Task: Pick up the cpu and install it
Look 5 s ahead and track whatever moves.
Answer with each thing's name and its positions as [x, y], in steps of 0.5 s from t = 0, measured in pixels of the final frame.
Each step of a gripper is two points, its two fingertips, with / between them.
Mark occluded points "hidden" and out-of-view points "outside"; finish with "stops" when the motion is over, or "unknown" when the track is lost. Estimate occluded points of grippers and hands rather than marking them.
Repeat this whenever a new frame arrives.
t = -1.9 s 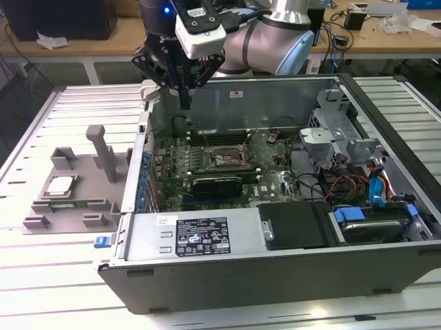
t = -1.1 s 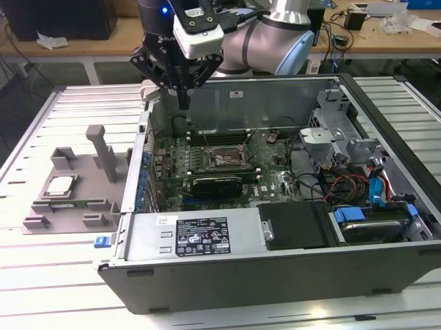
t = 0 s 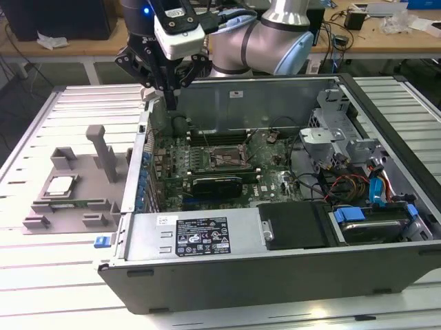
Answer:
gripper: [173, 107]/[173, 107] [166, 108]/[166, 108] [158, 108]/[158, 108] [150, 108]/[149, 108] [144, 108]/[144, 108] [137, 108]/[136, 108] [129, 108]/[129, 108] [120, 108]/[119, 108] [112, 108]/[112, 108] [101, 109]/[101, 109] [90, 110]/[90, 110]

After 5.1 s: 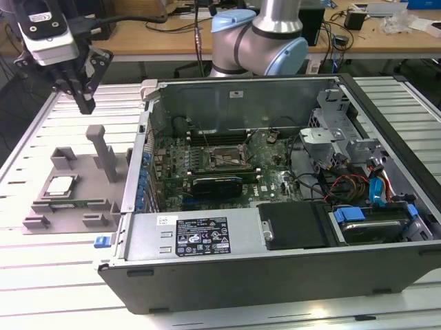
gripper: [89, 110]/[89, 110] [80, 111]/[80, 111] [73, 113]/[72, 113] [63, 117]/[62, 117] [54, 123]/[54, 123] [51, 128]/[51, 128] [50, 131]/[50, 131] [51, 137]/[50, 137] stops

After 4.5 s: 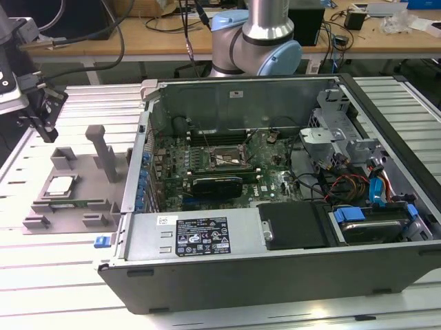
gripper: [51, 138]/[51, 138] [51, 138]/[51, 138] [51, 139]/[50, 139] [49, 141]/[49, 141] [48, 143]/[48, 143] [48, 148]/[48, 148] [48, 152]/[47, 152] [49, 158]/[49, 158] [51, 162]/[51, 162] [51, 168]/[51, 168] [52, 172]/[51, 172]

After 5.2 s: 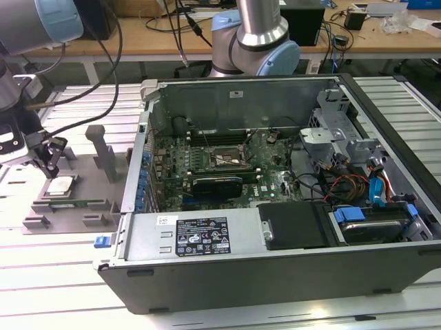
gripper: [52, 173]/[52, 173] [52, 175]/[52, 175] [54, 179]/[54, 179] [55, 181]/[55, 181] [57, 182]/[57, 182] [57, 182]/[57, 182] [63, 181]/[50, 182] [68, 180]/[44, 181] [70, 183]/[46, 183] stops

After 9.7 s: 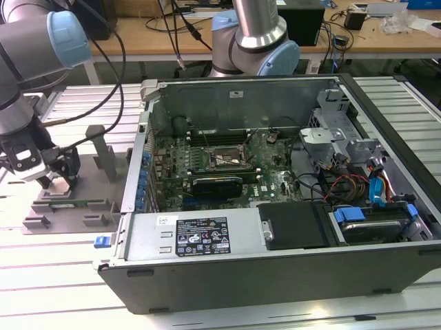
square silver CPU: [60, 185] [60, 185] [60, 185] [60, 185] [57, 181] [54, 177] [50, 173] [47, 169] [43, 164] [40, 159] [38, 155]
gripper: [72, 183]/[47, 184] [72, 183]/[47, 184] [71, 184]/[49, 185] [71, 184]/[49, 185] [69, 181]/[47, 181] [66, 175]/[43, 176] [63, 171]/[41, 172] [59, 164]/[36, 165] [56, 160]/[33, 161] [54, 157]/[30, 158] [51, 151]/[27, 152]

